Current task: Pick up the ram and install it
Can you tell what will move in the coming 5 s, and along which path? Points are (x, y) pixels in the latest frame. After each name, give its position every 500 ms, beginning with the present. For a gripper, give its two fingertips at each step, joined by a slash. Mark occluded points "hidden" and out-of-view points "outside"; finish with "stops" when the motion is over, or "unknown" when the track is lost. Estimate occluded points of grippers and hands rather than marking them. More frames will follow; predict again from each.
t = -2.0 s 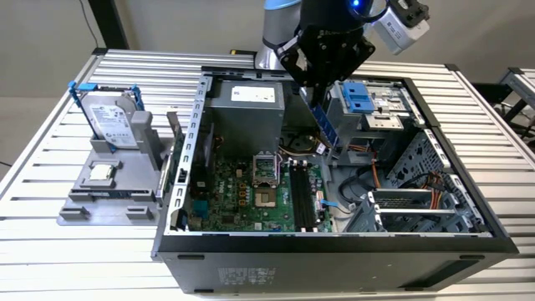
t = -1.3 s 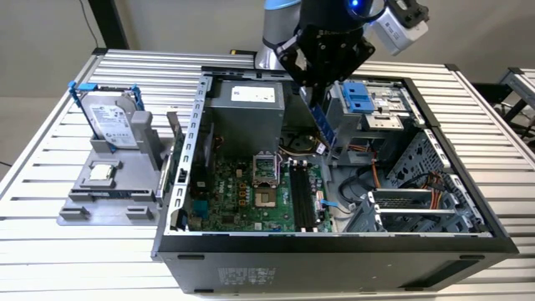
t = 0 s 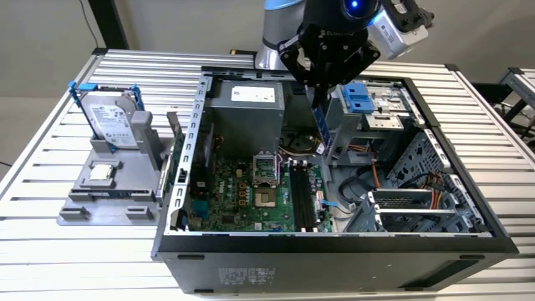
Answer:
blue RAM stick: (318, 116) (324, 117) (329, 118) (334, 119) (334, 120) (335, 121) (336, 123) (334, 126) (332, 129) (331, 132) (329, 137)
gripper: (316, 105)/(316, 105) (322, 105)/(322, 105) (326, 105)/(326, 105) (331, 106)/(331, 106) (333, 107)/(333, 107) (333, 108)/(333, 108) (333, 108)/(333, 108) (332, 110)/(332, 110) (331, 114)/(331, 114) (329, 118)/(329, 118) (328, 123)/(328, 123)

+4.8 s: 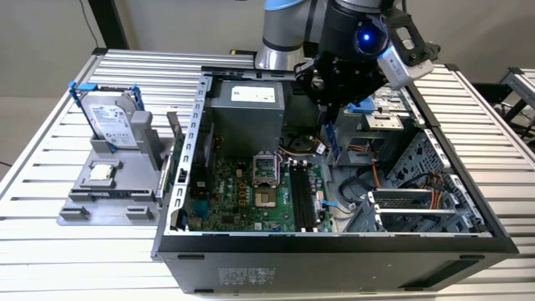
blue RAM stick: (330, 135) (329, 140) (328, 145) (327, 150) (326, 155) (325, 158) (324, 162) (323, 166) (322, 170) (319, 174) (317, 177)
gripper: (328, 121)/(328, 121) (327, 125)/(327, 125) (326, 129)/(326, 129) (325, 133)/(325, 133) (324, 139)/(324, 139) (323, 143)/(323, 143) (322, 148)/(322, 148) (321, 153)/(321, 153) (319, 157)/(319, 157) (317, 160)/(317, 160) (316, 164)/(316, 164)

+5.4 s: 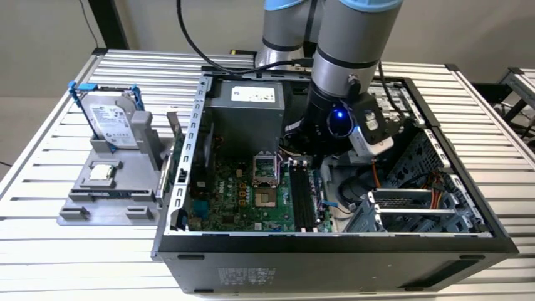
blue RAM stick: (316, 180) (315, 183) (315, 187) (314, 190) (314, 191) stops
gripper: (315, 166)/(315, 166) (314, 171)/(314, 171) (314, 177)/(314, 177) (314, 178)/(314, 178) (313, 180)/(313, 180) stops

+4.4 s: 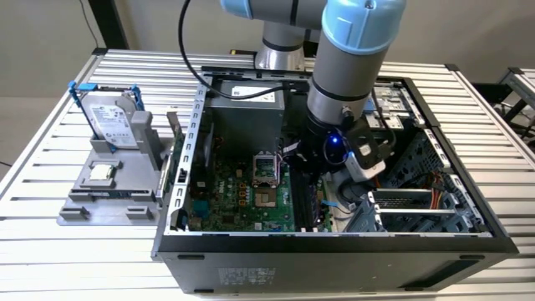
gripper: (312, 182)/(312, 182) (312, 183)/(312, 183) (311, 184)/(311, 184) (311, 184)/(311, 184) (335, 179)/(290, 180) (337, 174)/(292, 175) (341, 167)/(293, 168) (341, 166)/(293, 167) (316, 171)/(316, 171) stops

